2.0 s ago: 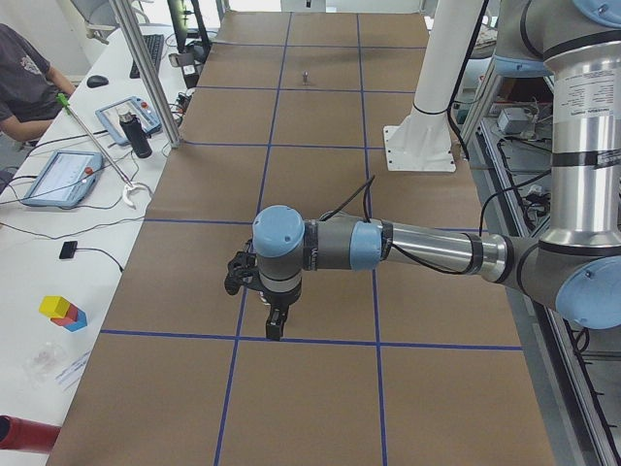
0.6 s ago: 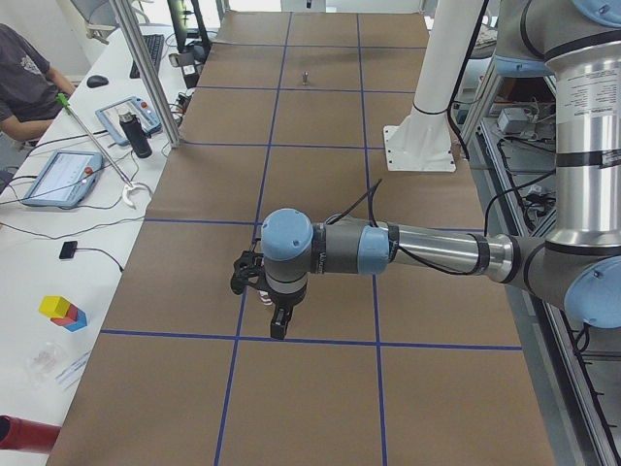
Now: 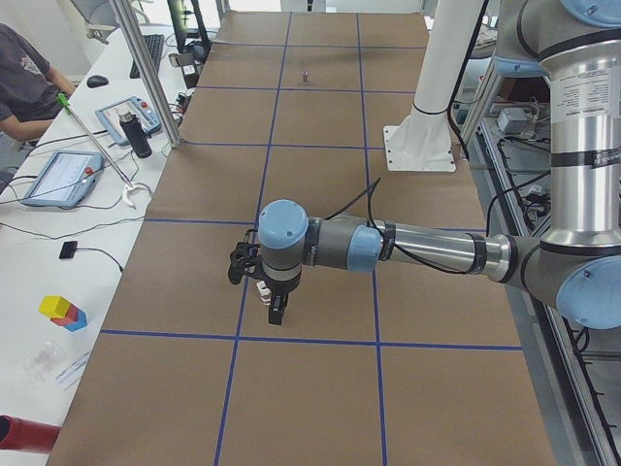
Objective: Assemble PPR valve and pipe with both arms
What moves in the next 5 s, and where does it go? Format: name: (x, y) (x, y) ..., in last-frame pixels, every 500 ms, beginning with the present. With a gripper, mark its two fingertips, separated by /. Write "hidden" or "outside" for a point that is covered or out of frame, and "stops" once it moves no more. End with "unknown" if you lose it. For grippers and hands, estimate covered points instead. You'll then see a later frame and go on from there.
white PPR valve: (267, 292) (267, 292) (267, 292) (267, 292) (267, 291) (264, 283) (262, 274) (268, 230) (280, 160) (286, 145) (290, 138)
robot's left gripper: (278, 319)/(286, 285) (264, 311)/(270, 280) (261, 307)/(268, 279) (265, 300)/(272, 274) (264, 299)/(270, 277) (261, 296)/(265, 281) (261, 289)/(264, 279) (256, 231)/(257, 222) (279, 156)/(278, 149) (285, 131)/(284, 125) (289, 133)/(289, 128)

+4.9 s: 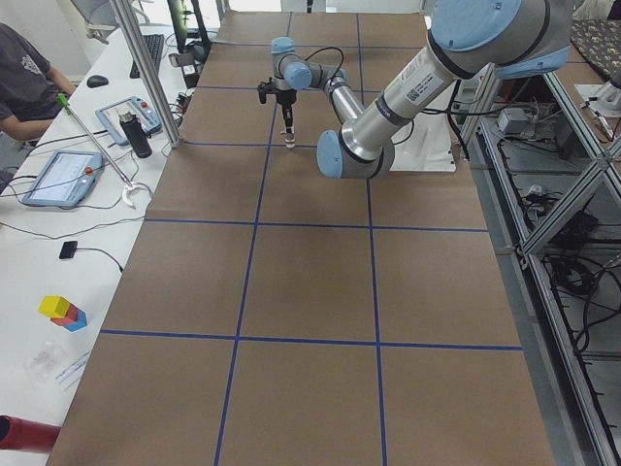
robot's left gripper: (289, 133)/(288, 128) (290, 133)/(290, 127) (291, 132)/(290, 127) (292, 133)/(291, 128) (292, 133)/(292, 127) (293, 133)/(292, 128) (293, 134)/(292, 127) (293, 134)/(291, 121) (299, 155)/(299, 138) (297, 183)/(300, 165) (297, 188)/(300, 169)
robot's right gripper: (308, 14)/(308, 7) (308, 14)/(308, 8) (308, 14)/(308, 8) (308, 14)/(308, 8) (308, 14)/(308, 8) (308, 14)/(308, 8) (308, 14)/(308, 8) (308, 15)/(308, 9) (308, 33)/(307, 27) (310, 66)/(312, 58) (311, 76)/(313, 67)

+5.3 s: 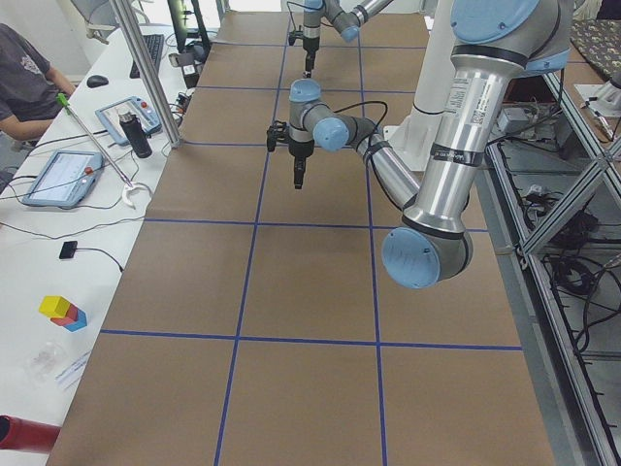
small metal pipe fitting: (305, 78) (305, 78) (305, 78) (305, 78) (303, 77) (301, 75) (299, 79) (297, 89) (295, 100) (294, 109) (293, 117)
robot's left gripper: (297, 188)/(300, 169) (298, 187)/(300, 168) (298, 187)/(300, 168) (298, 187)/(300, 168) (298, 187)/(300, 168) (298, 187)/(300, 168) (296, 193)/(300, 174) (285, 217)/(294, 197) (273, 250)/(285, 228) (264, 272)/(278, 248) (265, 272)/(278, 248)
robot's right gripper: (307, 79)/(310, 71) (306, 80)/(309, 73) (305, 81)/(307, 74) (304, 81)/(306, 74) (304, 80)/(306, 74) (303, 77)/(304, 74) (293, 78)/(295, 75) (290, 87)/(292, 84) (293, 99)/(296, 96) (292, 110)/(296, 107) (292, 117)/(296, 113)

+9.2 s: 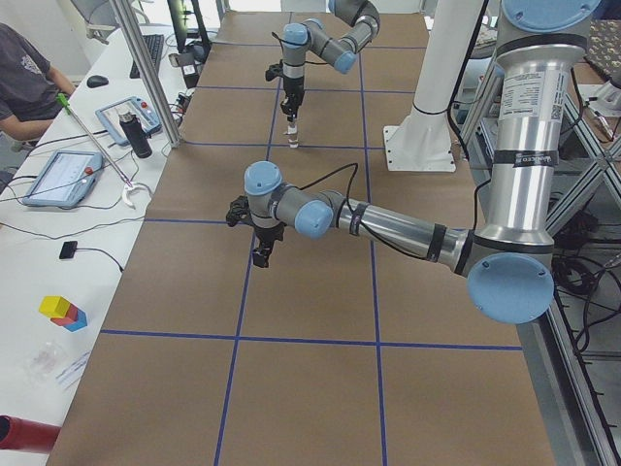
robot's left gripper: (265, 265)/(279, 241) (265, 265)/(279, 241) (265, 264)/(279, 240) (265, 263)/(279, 239) (264, 260)/(278, 236) (263, 268)/(275, 242) (264, 286)/(279, 258) (263, 308)/(278, 277) (267, 308)/(279, 275) (264, 316)/(277, 283) (262, 330)/(275, 298)
robot's right gripper: (290, 122)/(294, 119) (291, 123)/(294, 120) (290, 124)/(295, 119) (288, 124)/(297, 116) (289, 108)/(300, 99) (298, 69)/(304, 60) (302, 33)/(304, 24) (305, 19)/(305, 12) (306, 14)/(306, 7) stops

